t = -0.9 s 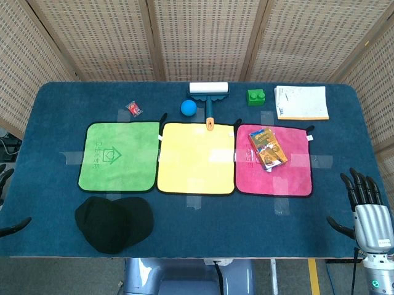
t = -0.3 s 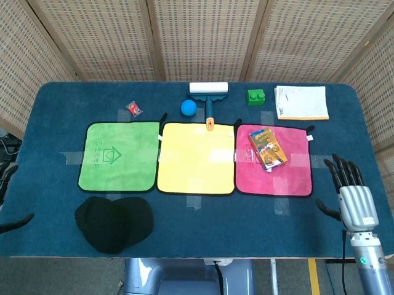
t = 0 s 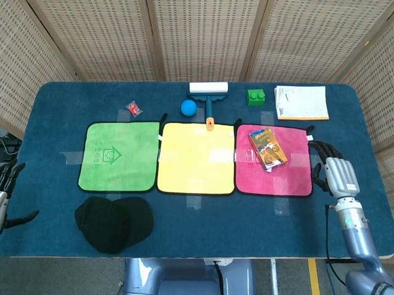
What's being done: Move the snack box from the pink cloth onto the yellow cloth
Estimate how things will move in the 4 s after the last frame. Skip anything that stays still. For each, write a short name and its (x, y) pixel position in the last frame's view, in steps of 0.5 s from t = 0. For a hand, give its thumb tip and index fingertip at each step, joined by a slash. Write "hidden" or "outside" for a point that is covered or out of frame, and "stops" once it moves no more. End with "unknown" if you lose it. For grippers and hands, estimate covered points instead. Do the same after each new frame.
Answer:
orange snack box: (268, 148) (268, 148) (267, 148) (249, 149) (228, 148) (213, 146) (206, 144) stops
right robot hand: (319, 163)/(308, 143) (300, 149)/(291, 135) (285, 156)/(278, 145) (267, 160)/(258, 149) (246, 160)/(236, 151) (226, 163)/(217, 154) (208, 164)/(199, 155) (215, 161)/(203, 149) (275, 181)/(274, 136)

